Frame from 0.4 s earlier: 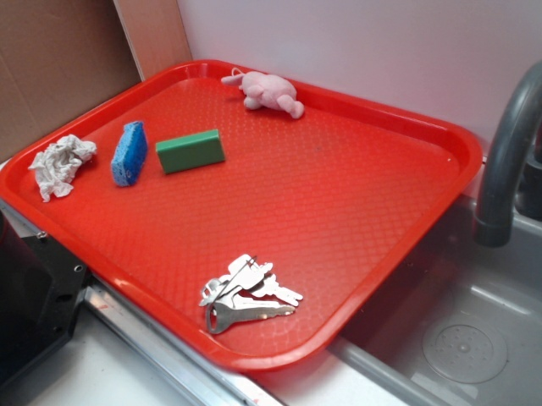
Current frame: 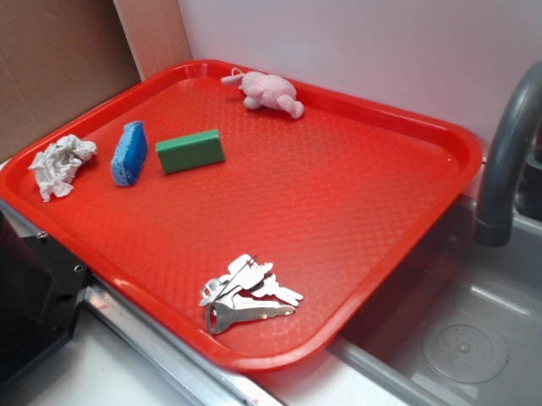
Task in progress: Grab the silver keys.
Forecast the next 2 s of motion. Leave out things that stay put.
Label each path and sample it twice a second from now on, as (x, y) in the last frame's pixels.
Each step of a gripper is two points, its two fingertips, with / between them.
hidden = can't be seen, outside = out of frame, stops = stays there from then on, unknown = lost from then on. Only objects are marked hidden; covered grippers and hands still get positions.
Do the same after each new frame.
robot's right gripper: outside (143, 127)/(196, 146) (227, 255)/(292, 289) (233, 278)/(289, 322) (235, 273)/(258, 293)

